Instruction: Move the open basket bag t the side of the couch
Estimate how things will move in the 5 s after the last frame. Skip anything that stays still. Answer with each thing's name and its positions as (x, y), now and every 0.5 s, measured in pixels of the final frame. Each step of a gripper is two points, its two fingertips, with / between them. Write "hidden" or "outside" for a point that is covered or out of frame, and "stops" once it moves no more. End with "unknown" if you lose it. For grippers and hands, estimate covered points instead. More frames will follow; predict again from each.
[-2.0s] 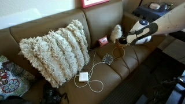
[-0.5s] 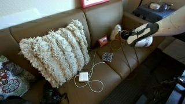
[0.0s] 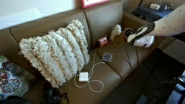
round woven basket bag with strap: (123, 37) (125, 36) (126, 36) (127, 38) (126, 39) (127, 36) (126, 36) (124, 35) (123, 33) stops
gripper: (132, 37)/(131, 36) (134, 38)/(133, 37) (136, 38)/(135, 38) (135, 42)/(134, 42) (134, 44)/(133, 43) (136, 40)/(135, 39) (135, 39)/(134, 38) (133, 37)/(132, 36) (132, 34)/(131, 33) stops

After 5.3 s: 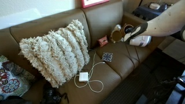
round woven basket bag with strap: (123, 33) (122, 33) (122, 33) (124, 32) (128, 32) (130, 34) (130, 35) (131, 35) (132, 36) stops
gripper: (132, 34)/(131, 33) (132, 35)/(130, 34) (132, 35)/(130, 34) (132, 35)/(131, 34) (140, 34)/(138, 33) (142, 39)/(140, 38) (139, 41)/(137, 40) (141, 40)/(140, 39) (142, 41)/(141, 39) (141, 41)/(140, 39) (140, 41)/(139, 40)

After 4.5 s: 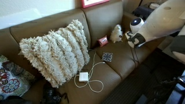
round woven basket bag with strap: (133, 37) (132, 37) (132, 38) (131, 41) (134, 43) stops
gripper: (141, 41)/(140, 39) (140, 41)/(139, 40) (139, 41)/(139, 40) (140, 42)/(137, 38) (140, 42)/(136, 36) (140, 42)/(136, 36) (139, 42)/(135, 36) (133, 36)/(129, 30) (129, 29)/(124, 24) (125, 30)/(119, 28) (127, 30)/(121, 29)

